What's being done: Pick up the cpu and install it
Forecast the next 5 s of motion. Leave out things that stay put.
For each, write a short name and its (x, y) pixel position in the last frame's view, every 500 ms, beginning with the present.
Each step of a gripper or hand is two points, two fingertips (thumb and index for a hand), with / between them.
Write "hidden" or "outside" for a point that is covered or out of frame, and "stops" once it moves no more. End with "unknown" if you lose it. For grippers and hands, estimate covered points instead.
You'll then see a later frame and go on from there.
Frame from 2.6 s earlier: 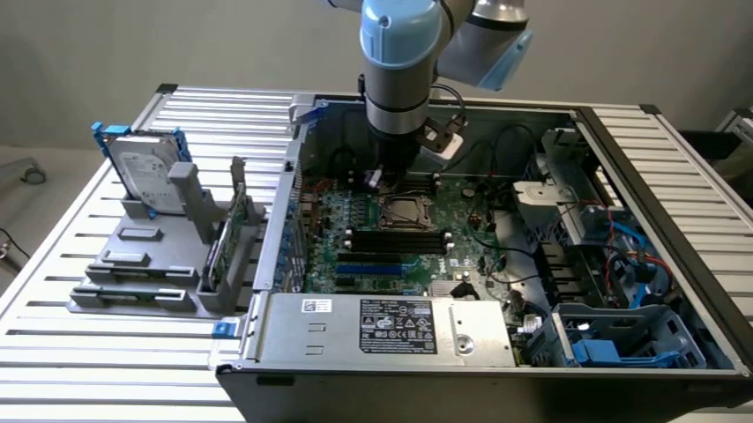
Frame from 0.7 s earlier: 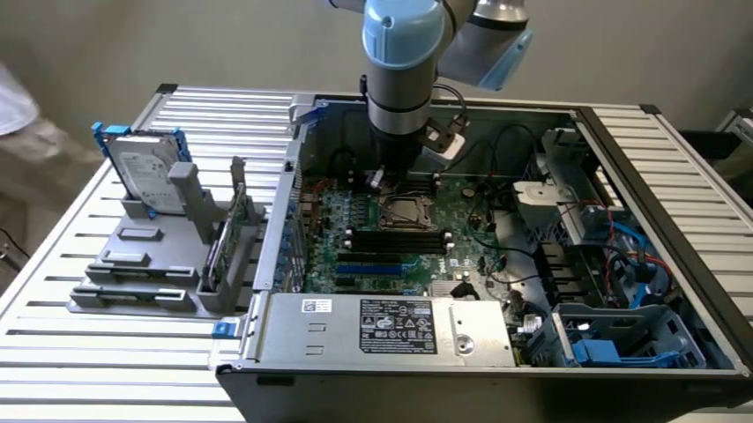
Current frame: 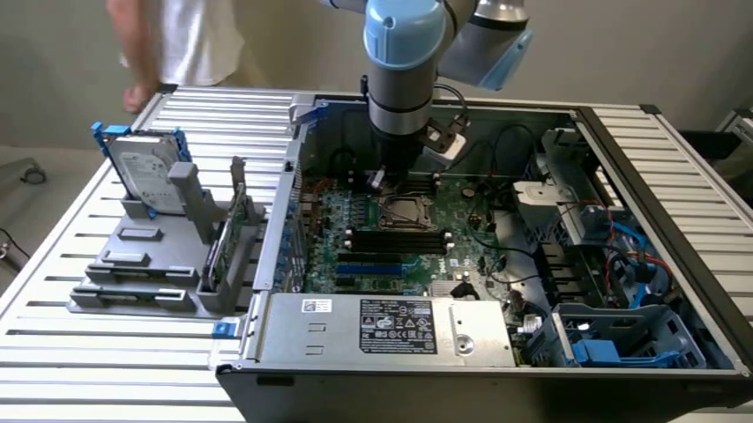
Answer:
hand on the left: (148, 105)/(134, 113) (280, 96)/(268, 102) (395, 94)/(387, 100) (486, 104)/(484, 111) (577, 114)/(582, 122) (668, 123)/(679, 133) (666, 118)/(675, 127) (641, 103)/(649, 114) (588, 81)/(583, 90) (502, 65)/(487, 72) (365, 58)/(350, 65)

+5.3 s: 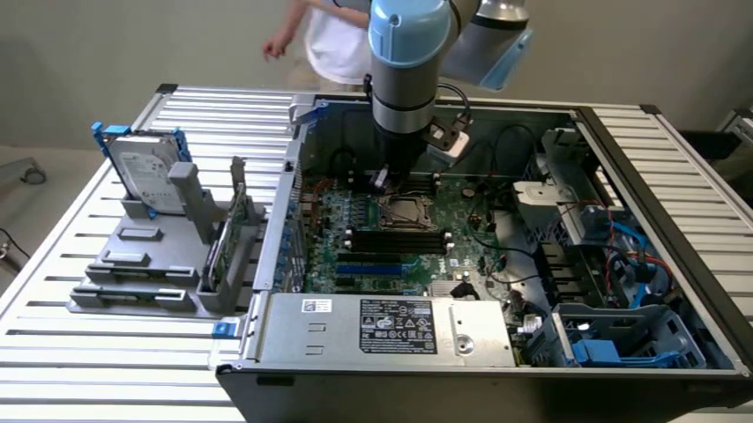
hand on the left: (282, 54)/(267, 61) (127, 69)/(119, 75) outside outside outside outside outside outside outside outside outside

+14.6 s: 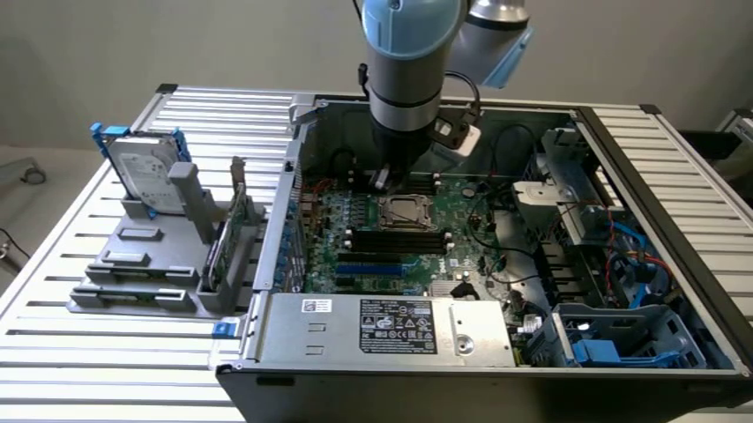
gripper: (400, 186)/(400, 186) (398, 189)/(398, 189) (397, 192)/(397, 192) (392, 193)/(393, 193) (392, 197)/(392, 197) (393, 200)/(393, 200) stops

